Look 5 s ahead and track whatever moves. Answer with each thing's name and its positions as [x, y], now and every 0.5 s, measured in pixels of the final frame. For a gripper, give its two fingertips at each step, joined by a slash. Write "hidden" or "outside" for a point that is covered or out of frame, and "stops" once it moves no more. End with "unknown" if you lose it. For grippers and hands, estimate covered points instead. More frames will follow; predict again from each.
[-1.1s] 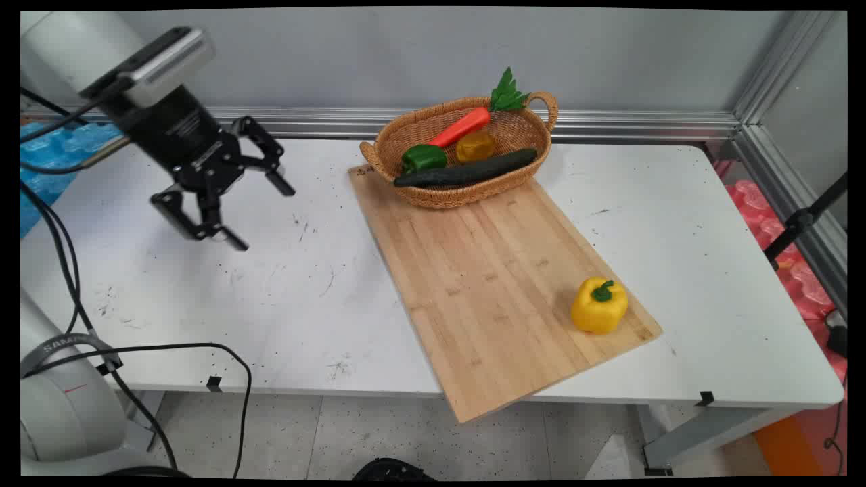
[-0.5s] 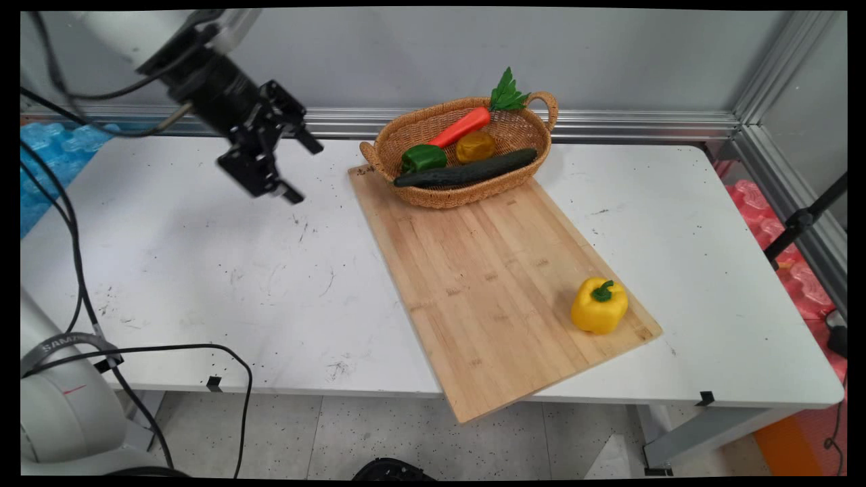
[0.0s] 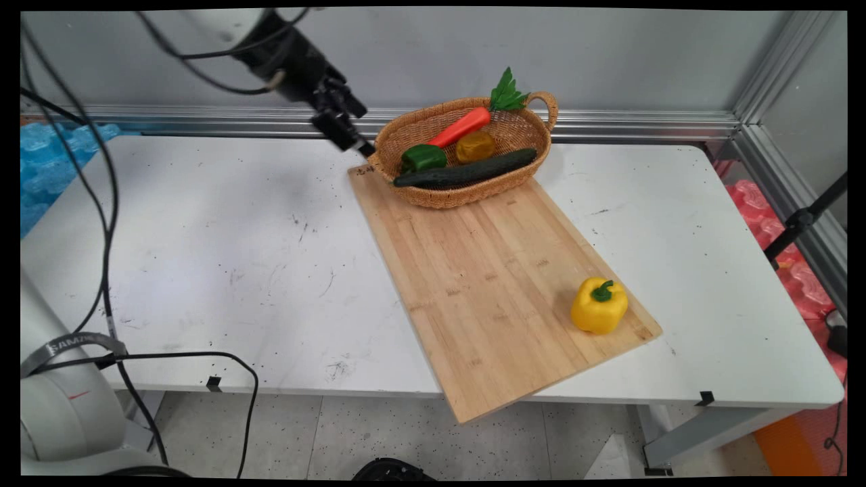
dark green cucumber: [468, 172] [468, 172] [468, 172] [468, 172] [468, 171] [466, 163] [463, 149] [459, 137] [460, 139] [474, 173] [489, 207]
black robot gripper: [371, 153]/[377, 129] [427, 139]/[421, 127] [461, 147]/[451, 131] [479, 165]/[467, 144] [485, 174]/[474, 157] [480, 164]/[474, 153] [478, 149]/[472, 139] [469, 140]/[467, 129] [463, 145]/[464, 133] [470, 179]/[475, 166] [478, 214]/[486, 199]

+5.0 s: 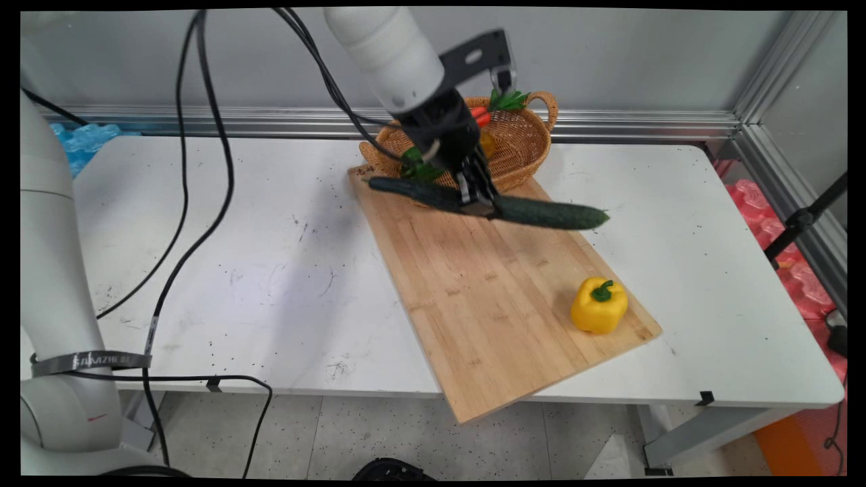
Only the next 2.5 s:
dark green cucumber: [489, 207] [486, 258] [482, 295] [482, 306] [489, 305] [494, 302]
yellow bell pepper: [599, 306] [598, 309] [635, 308] [715, 291] [767, 273] [790, 266]
black robot gripper: [478, 214]/[486, 199] [468, 261]/[480, 248] [462, 298]/[475, 284] [463, 311]/[476, 295] [470, 320]/[488, 287] [474, 327]/[498, 279]

